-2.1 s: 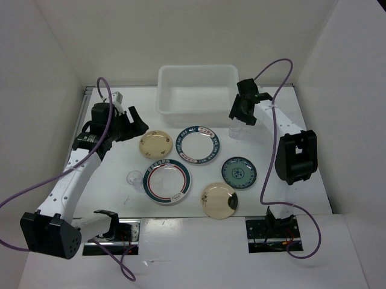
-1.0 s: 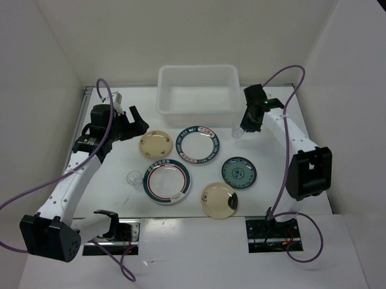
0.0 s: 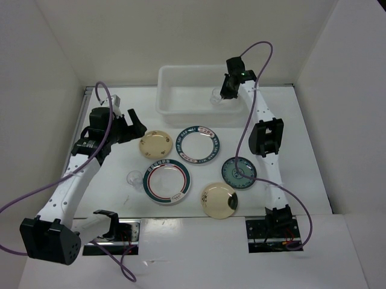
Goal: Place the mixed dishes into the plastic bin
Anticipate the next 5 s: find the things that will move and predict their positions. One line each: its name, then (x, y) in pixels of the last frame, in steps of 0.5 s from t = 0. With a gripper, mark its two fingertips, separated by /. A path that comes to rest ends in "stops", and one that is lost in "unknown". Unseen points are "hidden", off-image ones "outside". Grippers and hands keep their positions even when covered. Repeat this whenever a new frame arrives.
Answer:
clear plastic cup: (135, 179) (135, 179) (135, 179) (135, 179) (135, 179) (135, 179) (136, 178) (145, 164) (211, 72) (220, 85) (221, 94)
robot's left gripper: (127, 133)/(145, 128) (127, 133)/(146, 128) (126, 133)/(145, 128) (107, 134)/(126, 124) (73, 150)/(93, 134) (70, 153)/(91, 137) (71, 152)/(92, 136) (73, 151)/(94, 136) (77, 148)/(97, 134) stops
robot's right gripper: (223, 98)/(223, 98) (225, 102)/(226, 102) (217, 94)/(227, 97) (141, 139)/(153, 132) (136, 165)/(146, 156) (140, 173)/(144, 169) (140, 173)/(143, 171) (143, 168)/(143, 168) (215, 73)/(215, 73) (228, 83)/(228, 83) (229, 93)/(229, 93)

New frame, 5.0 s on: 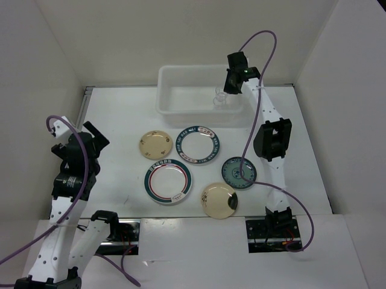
white plate with lettered green rim: (198, 144) (198, 144) (198, 144) (198, 144) (198, 144) (198, 144) (198, 144) (195, 143) (200, 145) (199, 131) (190, 93)
robot's left gripper: (77, 148)/(97, 133) (77, 148)/(97, 133) (89, 144)/(109, 132) (108, 144)/(127, 135) (109, 144)/(128, 135) (111, 144)/(130, 135) (109, 144)/(128, 136) (108, 144)/(127, 136) stops
robot's right gripper: (229, 93)/(229, 93) (225, 96)/(231, 97) (212, 96)/(225, 97) (216, 151)/(227, 153) (222, 147)/(229, 153) (216, 151)/(221, 156) (213, 151)/(216, 154) (209, 151)/(209, 151) (216, 151)/(216, 151) (217, 135)/(217, 135) (208, 95)/(208, 95)

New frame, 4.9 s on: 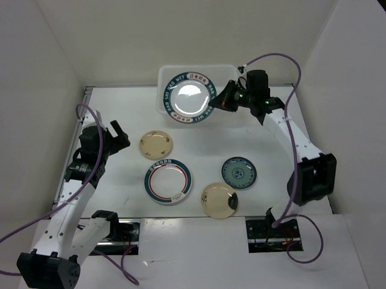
white plate with lettered green rim: (190, 98) (191, 86) (188, 92) (186, 100) (185, 105) stops
white plate with green and red rim: (168, 181) (168, 181) (168, 181) (168, 181) (168, 181) (168, 181) (168, 181) (167, 182) (166, 182) (176, 159) (190, 87)
robot's left gripper: (106, 143)/(126, 135) (106, 142)/(125, 134) (103, 142)/(123, 134) (102, 142)/(122, 133) (102, 142)/(122, 133) (102, 143)/(122, 134) (105, 142)/(125, 134) (114, 143)/(134, 137) (114, 143)/(135, 137) (108, 143)/(129, 136) (109, 143)/(129, 136)
robot's right gripper: (210, 103)/(210, 103) (207, 87)/(207, 87) (200, 92)/(200, 92) (202, 99)/(203, 99) (197, 104)/(204, 105) (186, 84)/(199, 86) (187, 149)/(202, 147) (183, 177)/(192, 177) (181, 180)/(181, 180) (197, 160)/(197, 160) (210, 84)/(210, 84)

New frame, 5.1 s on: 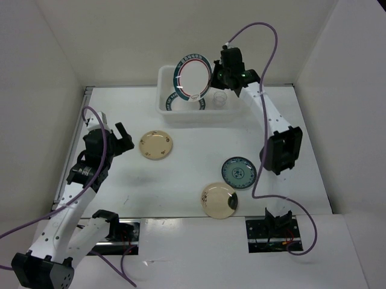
white plate with green and red rim: (192, 78) (190, 96) (187, 102) (185, 104) stops
small beige floral plate: (156, 144) (156, 144) (156, 144) (156, 144) (156, 144) (156, 144) (151, 144) (159, 150) (176, 93) (188, 85) (188, 97)
robot's right gripper: (210, 84)/(210, 84) (204, 99)/(204, 99) (200, 100)/(205, 101) (198, 99)/(207, 100) (176, 124)/(189, 125) (170, 151)/(181, 155) (164, 150)/(164, 150) (175, 151)/(175, 151) (200, 83)/(200, 83) (201, 93)/(201, 93) (200, 99)/(201, 99)

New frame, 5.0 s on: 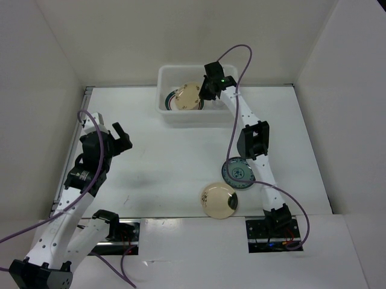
small beige floral plate: (188, 96) (186, 104) stops
small blue patterned plate: (239, 173) (239, 173) (239, 173) (239, 173) (239, 173) (238, 172) (231, 168) (228, 159) (229, 146) (211, 102) (196, 86)
robot's left gripper: (106, 142)/(127, 134) (106, 142)/(126, 134) (116, 142)/(136, 136) (148, 152)/(165, 151) (152, 155)/(168, 153) (150, 155)/(167, 153) (149, 155)/(166, 153) (148, 157)/(165, 154) (149, 158)/(166, 155) (147, 156)/(164, 153) (146, 155)/(163, 152)
robot's right gripper: (200, 98)/(200, 98) (196, 97)/(206, 100) (218, 89)/(234, 94) (270, 142)/(283, 152) (256, 160)/(267, 169) (249, 167)/(258, 174) (239, 176)/(244, 180) (236, 167)/(236, 167) (241, 154)/(241, 154) (225, 98)/(225, 98) (206, 92)/(206, 92)

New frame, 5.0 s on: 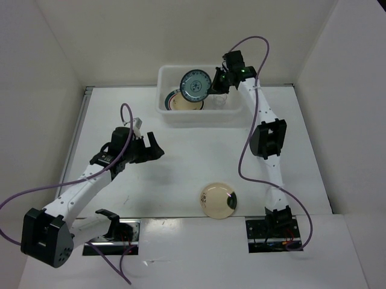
small blue patterned plate: (196, 85) (190, 93) (184, 101) (186, 102) stops
beige plate with dark green patch: (218, 200) (218, 200) (218, 200) (218, 200) (218, 200) (218, 200) (217, 200) (206, 191) (197, 137) (187, 94) (185, 95)
robot's right gripper: (208, 93)/(208, 93) (196, 106)/(196, 106) (196, 106)/(199, 107) (195, 93)/(205, 95) (221, 127)/(234, 131) (228, 179)/(241, 185) (224, 188)/(232, 192) (220, 195)/(220, 195) (210, 139)/(210, 139) (197, 85)/(197, 85) (197, 103)/(197, 103)

